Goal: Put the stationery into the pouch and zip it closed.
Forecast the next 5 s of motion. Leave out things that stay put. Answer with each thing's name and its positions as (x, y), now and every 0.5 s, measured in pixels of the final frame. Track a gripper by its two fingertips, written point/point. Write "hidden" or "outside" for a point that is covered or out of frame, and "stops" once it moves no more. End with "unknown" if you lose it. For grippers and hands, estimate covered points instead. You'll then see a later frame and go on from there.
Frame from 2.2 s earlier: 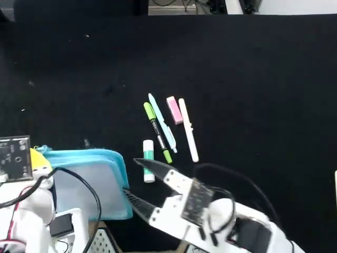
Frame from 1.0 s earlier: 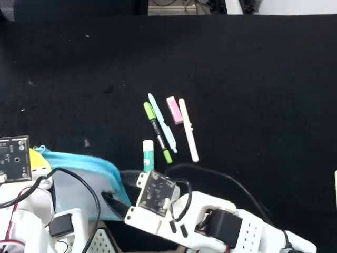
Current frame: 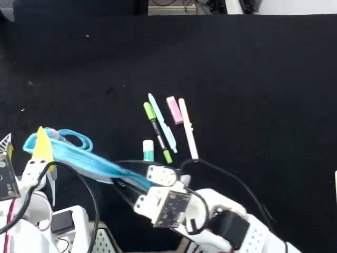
blue mesh zipper pouch: (91, 163) (102, 160) (112, 157) (114, 155) (116, 154) (116, 153) (117, 153) (116, 151) (116, 149) (112, 149) (110, 153)
left gripper: (11, 133)/(41, 126) (15, 113)/(46, 110) (20, 99)/(52, 99) (31, 105)/(62, 106) (41, 112)/(72, 114) (54, 114)/(75, 117) (66, 116)/(77, 117) (75, 111)/(80, 112) (80, 109)/(85, 109) (71, 112)/(77, 113) (67, 119)/(72, 121)
right gripper: (111, 178)/(114, 162) (119, 175)/(125, 162) (126, 172)/(134, 162) (126, 171)/(133, 161) (126, 169)/(133, 161) (126, 169)/(133, 161) (126, 169)/(133, 161) (127, 169)/(134, 160) (127, 168)/(134, 160) (127, 169)/(136, 159) (128, 163)/(137, 151)

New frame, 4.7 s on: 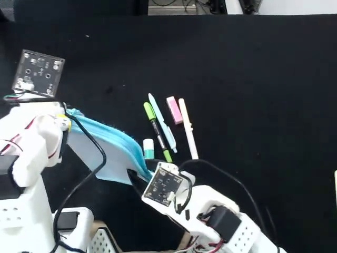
blue mesh zipper pouch: (108, 149) (111, 155) (114, 162) (117, 171) (117, 186) (116, 187) (116, 187) (117, 187) (119, 185) (118, 186) (116, 189)
left gripper: (64, 113)/(69, 114) (69, 123)/(74, 125) (73, 133)/(78, 135) (76, 142)/(80, 146) (73, 150)/(77, 153) (72, 151)/(76, 155) (73, 151)/(76, 155) (73, 152)/(76, 156) (75, 151)/(78, 154) (74, 152)/(77, 155) (71, 156)/(74, 160)
right gripper: (127, 169)/(136, 159) (128, 159)/(137, 147) (130, 148)/(138, 135) (126, 146)/(132, 126) (102, 171)/(107, 133) (95, 169)/(98, 138) (94, 166)/(99, 135) (98, 164)/(101, 156) (103, 162)/(106, 147) (98, 160)/(105, 119) (93, 158)/(95, 112)

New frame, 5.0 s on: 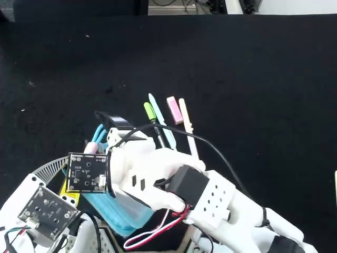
blue mesh zipper pouch: (116, 189) (117, 190) (116, 190) (118, 185) (118, 170) (110, 153) (121, 156) (133, 162) (138, 161) (143, 160) (143, 161)
green and white glue stick: hidden hidden (151, 159) (151, 159) (155, 157) (161, 155) hidden hidden hidden hidden hidden
left gripper: (71, 156)/(74, 160) (74, 157)/(77, 161) (72, 157)/(76, 161) (72, 152)/(76, 156) (66, 140)/(71, 143) (59, 130)/(64, 132) (74, 136)/(79, 139) (88, 146)/(92, 149) (96, 153)/(100, 157) (104, 160)/(107, 164) (103, 159)/(106, 163)
right gripper: (93, 158)/(95, 112) (96, 163)/(101, 128) (97, 158)/(100, 145) (106, 154)/(110, 148) (125, 151)/(127, 145) (140, 152)/(142, 147) (139, 147)/(146, 134) (132, 146)/(144, 121) (130, 153)/(146, 113) (128, 160)/(147, 106) (126, 161)/(138, 116)

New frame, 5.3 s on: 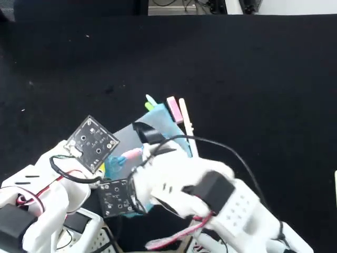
blue mesh zipper pouch: (143, 161) (136, 166) (133, 168) (132, 167) (132, 167) (136, 163) (168, 136) (179, 132) (171, 148) (176, 158) (168, 174)
left gripper: (102, 158)/(105, 163) (85, 158)/(95, 165) (57, 158)/(69, 162) (31, 155)/(39, 154) (31, 155)/(39, 154) (31, 155)/(39, 154) (28, 147)/(36, 147) (37, 134)/(44, 134) (38, 134)/(45, 134) (51, 132)/(58, 133) (69, 138)/(84, 143)
right gripper: (125, 161)/(133, 123) (140, 153)/(158, 116) (141, 157)/(165, 122) (132, 167)/(154, 143) (126, 168)/(135, 159) (136, 159)/(141, 154) (143, 123)/(147, 118) (140, 92)/(145, 87) (100, 108)/(103, 101) (123, 153)/(126, 140) (137, 153)/(140, 142)

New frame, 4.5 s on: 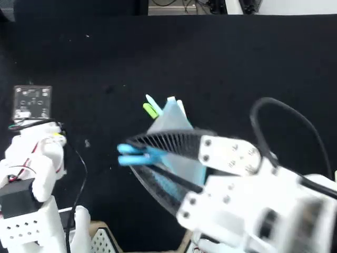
blue mesh zipper pouch: (176, 158) (168, 174) (160, 190) (156, 193) (156, 193) (157, 193) (163, 193) (170, 194) (141, 158) (99, 132) (90, 126)
green and white glue stick: hidden hidden (173, 150) (173, 150) (173, 150) (173, 150) (172, 150) (172, 151) (160, 159) stops
left gripper: (51, 132)/(58, 133) (69, 138)/(84, 143) (87, 143)/(109, 152) (83, 141)/(108, 159) (79, 157)/(106, 172) (104, 165)/(121, 188) (113, 171)/(124, 185) (123, 177)/(127, 182) (98, 149)/(103, 152) (53, 123)/(58, 124) (45, 119)/(51, 120)
right gripper: (123, 153)/(126, 140) (137, 153)/(140, 142) (151, 154)/(154, 143) (153, 154)/(156, 143) (152, 154)/(156, 143) (152, 154)/(155, 143) (152, 154)/(155, 143) (152, 154)/(155, 143) (171, 148)/(174, 133) (126, 91)/(131, 81) (141, 82)/(146, 73)

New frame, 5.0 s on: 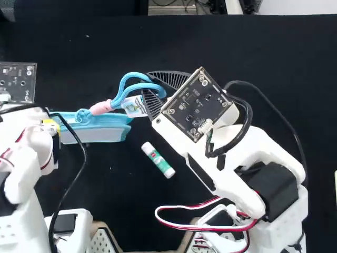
blue mesh zipper pouch: (90, 126) (93, 129) (97, 123) (98, 114) (97, 110) (96, 114) (97, 115) (97, 117) stops
left gripper: (45, 119)/(51, 120) (57, 121)/(63, 124) (62, 118)/(67, 121) (61, 113)/(66, 115) (59, 111)/(65, 114) (59, 112)/(64, 115) (59, 113)/(64, 116) (59, 115)/(65, 118) stops
right gripper: (141, 82)/(146, 73) (141, 82)/(147, 74) (177, 75)/(184, 67) (224, 66)/(234, 59) (241, 70)/(251, 65) (198, 103)/(206, 97) (148, 132)/(154, 124) (156, 137)/(162, 130) (181, 146)/(187, 140) (190, 144)/(210, 135) (182, 140)/(213, 127)

